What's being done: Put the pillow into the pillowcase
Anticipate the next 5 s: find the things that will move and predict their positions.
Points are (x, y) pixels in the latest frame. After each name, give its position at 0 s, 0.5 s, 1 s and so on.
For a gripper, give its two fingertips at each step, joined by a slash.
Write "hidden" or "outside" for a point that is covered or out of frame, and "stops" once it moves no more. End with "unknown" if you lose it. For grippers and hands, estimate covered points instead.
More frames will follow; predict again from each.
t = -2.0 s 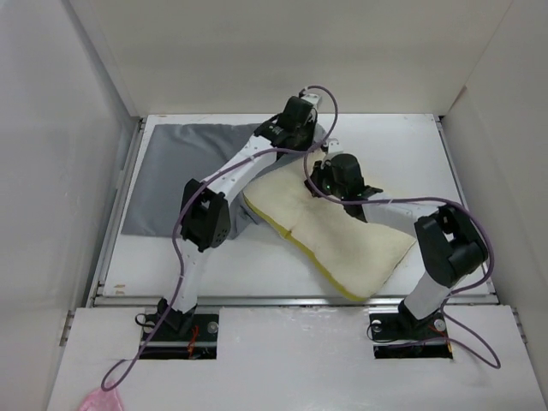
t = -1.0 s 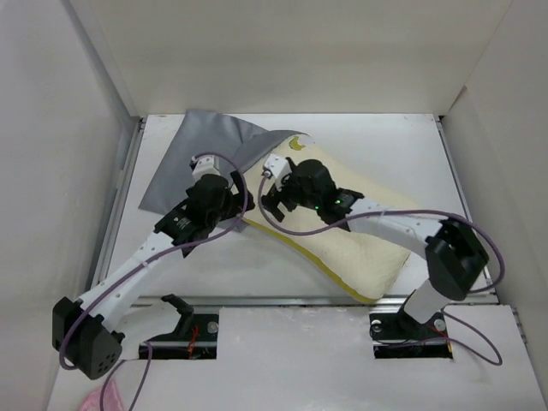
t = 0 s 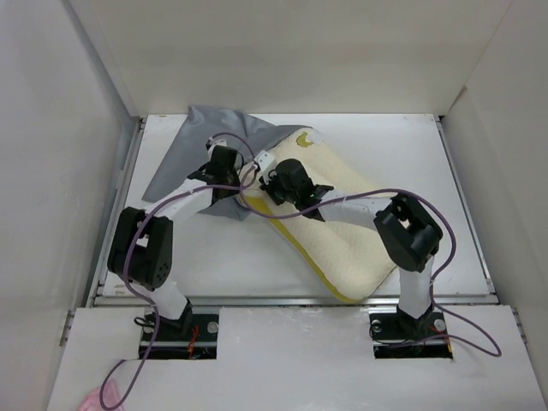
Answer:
cream pillow with yellow edge: (327, 216) (326, 208) (334, 202) (337, 206) (337, 206) (337, 209) (333, 220) (333, 234) (351, 250) stops
grey pillowcase: (212, 163) (195, 166) (194, 171) (197, 171) (197, 171) (197, 172) (202, 174) (215, 177) (229, 181) stops
robot's left gripper: (235, 188)/(236, 188) (261, 194)/(263, 194) (274, 224)/(281, 225) (237, 191)/(271, 185) (253, 154)/(283, 156) (270, 158)/(271, 158) (294, 144)/(295, 144) (314, 171)/(315, 171) (302, 195)/(304, 196) (298, 159)/(327, 166) (308, 150)/(321, 154)
robot's right gripper: (267, 189)/(267, 189) (261, 177)/(261, 177) (264, 184)/(264, 184) (269, 196)/(286, 186) (312, 149)/(336, 143) (308, 160)/(312, 158) (306, 166)/(306, 166) (297, 172)/(297, 172) (324, 185)/(324, 185) stops

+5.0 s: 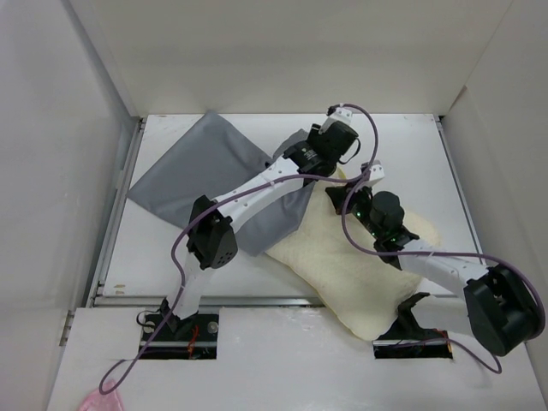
cream pillow with yellow edge: (352, 252) (350, 252) (357, 252) (362, 250) (355, 241) (356, 241) (358, 240) (354, 235) (327, 197) (331, 203) (334, 210)
grey pillowcase: (230, 182) (229, 182) (252, 174) (266, 168) (259, 170) (259, 169) (258, 168) (255, 164) (227, 169) (226, 173) (224, 178)
robot's left gripper: (310, 151)/(319, 154) (322, 148)/(323, 148) (343, 179)/(344, 180) (343, 219)/(367, 239) (252, 199)/(284, 197) (238, 234)/(266, 227) (249, 236)/(278, 233) (269, 204)/(270, 204) (298, 225)/(299, 225) (286, 248)/(316, 260) (267, 151)/(300, 153)
robot's right gripper: (327, 187)/(327, 187) (322, 188)/(322, 188) (332, 183)/(332, 183) (340, 170)/(359, 172) (327, 191)/(355, 184) (292, 242)/(311, 226) (301, 221)/(301, 220) (299, 207)/(300, 207) (279, 176)/(279, 176) (277, 204)/(301, 195) (324, 165)/(350, 158)

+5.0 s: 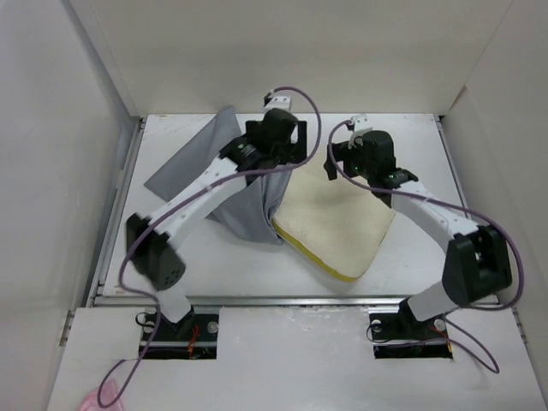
cream pillow with yellow edge: (334, 210) (334, 209) (334, 210) (336, 220) (344, 243) (341, 252) (338, 257) (336, 262) (343, 252) (377, 207) (362, 191)
grey pillowcase: (224, 178) (222, 178) (226, 173) (248, 159) (264, 196) (259, 188) (258, 191) (257, 193) (270, 182) (314, 142) (290, 135)
robot's left gripper: (267, 151)/(300, 153) (278, 162)/(291, 168) (283, 153)/(284, 153) (343, 168)/(344, 169) (342, 212)/(348, 216) (310, 152)/(343, 163) (318, 160)/(343, 178) (329, 169)/(330, 170) (352, 185)/(353, 186) (362, 145)/(363, 147) (354, 133)/(355, 134)
robot's right gripper: (324, 165)/(350, 158) (319, 167)/(337, 158) (317, 170)/(317, 170) (332, 159)/(332, 159) (345, 183)/(345, 183) (344, 195)/(344, 195) (342, 199)/(342, 199) (336, 204)/(336, 204) (343, 192)/(343, 192) (368, 169)/(368, 169) (333, 161)/(333, 161)

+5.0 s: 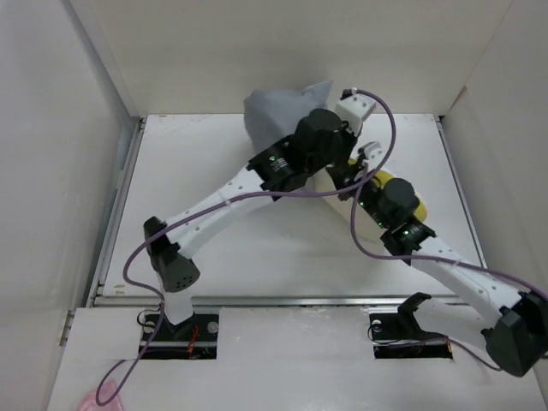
cream pillow with yellow edge: (361, 191) (349, 185) (343, 188) (342, 188) (344, 187) (367, 180) (389, 181) (382, 178) (350, 178) (334, 177) (338, 173)
grey pillowcase: (289, 135) (263, 160) (259, 175) (258, 174) (257, 172) (273, 170) (286, 179) (283, 175) (264, 165) (252, 175) (252, 188)
robot's left gripper: (355, 140)/(356, 140) (321, 167)/(325, 168) (255, 187)/(279, 184) (271, 192)/(284, 193) (273, 185)/(274, 185) (326, 170)/(327, 171) (321, 176)/(322, 176) (329, 163)/(330, 164) (330, 150)/(331, 150) (338, 189)/(339, 190) (332, 172)/(333, 173)
robot's right gripper: (327, 165)/(327, 165) (310, 187)/(312, 186) (320, 225)/(338, 203) (322, 196)/(350, 191) (313, 184)/(313, 184) (315, 159)/(315, 159) (361, 159)/(388, 169) (371, 182)/(371, 182) (329, 171)/(329, 171) (321, 181)/(321, 181) (328, 177)/(328, 177)

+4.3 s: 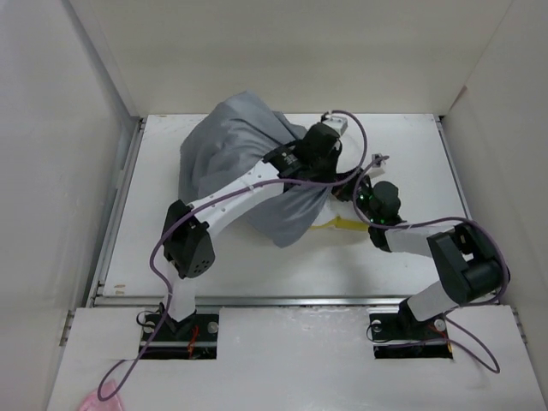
cream pillow with yellow edge: (332, 178) (337, 175) (341, 171) (340, 178) (329, 208) (332, 214) (332, 214) (332, 214) (332, 214) (330, 209) (312, 182)
grey pillowcase: (252, 169) (252, 182) (252, 196) (248, 194) (245, 157) (271, 151) (271, 151) (271, 151) (273, 149) (273, 145) (255, 138)
robot's left gripper: (334, 175)/(336, 175) (335, 180)/(336, 180) (317, 147)/(319, 147) (338, 147)/(339, 147) (330, 157)/(331, 157) (301, 133)/(329, 142) (289, 131)/(321, 137) (250, 180)/(281, 180) (232, 220)/(260, 215) (253, 202)/(254, 202) (283, 204)/(285, 205)
robot's right gripper: (319, 174)/(319, 174) (326, 174)/(326, 174) (324, 181)/(324, 181) (304, 176)/(304, 176) (282, 187)/(298, 193) (280, 177)/(300, 181) (303, 175)/(329, 178) (303, 200)/(326, 185) (293, 231)/(313, 212) (299, 210)/(299, 210) (283, 157)/(283, 157)

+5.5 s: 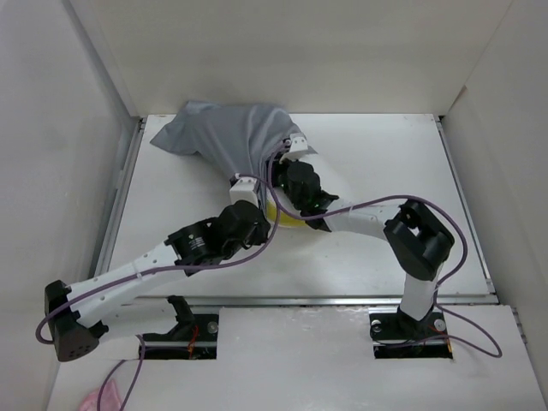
cream pillow with yellow edge: (296, 176) (292, 187) (267, 198) (236, 205) (225, 206) (223, 205) (225, 197) (249, 181) (260, 184) (264, 187) (264, 187)
grey pillowcase: (233, 142) (230, 149) (221, 155) (215, 160) (214, 160) (213, 160) (214, 157) (244, 152) (258, 157) (261, 160) (261, 160)
robot's left gripper: (269, 226)/(270, 226) (251, 219)/(284, 219) (264, 203)/(295, 205) (262, 202)/(294, 205) (264, 235)/(274, 236) (259, 224)/(262, 224) (258, 220)/(260, 220) (278, 175)/(281, 175) (274, 203)/(306, 203) (243, 232)/(277, 230) (184, 220)/(211, 200)
robot's right gripper: (263, 159)/(268, 159) (285, 149)/(311, 144) (310, 187)/(329, 187) (300, 201)/(317, 197) (313, 197)/(331, 194) (276, 206)/(293, 197) (277, 182)/(277, 182) (312, 211)/(312, 211) (328, 230)/(329, 229) (321, 228)/(346, 220) (253, 254)/(272, 230)

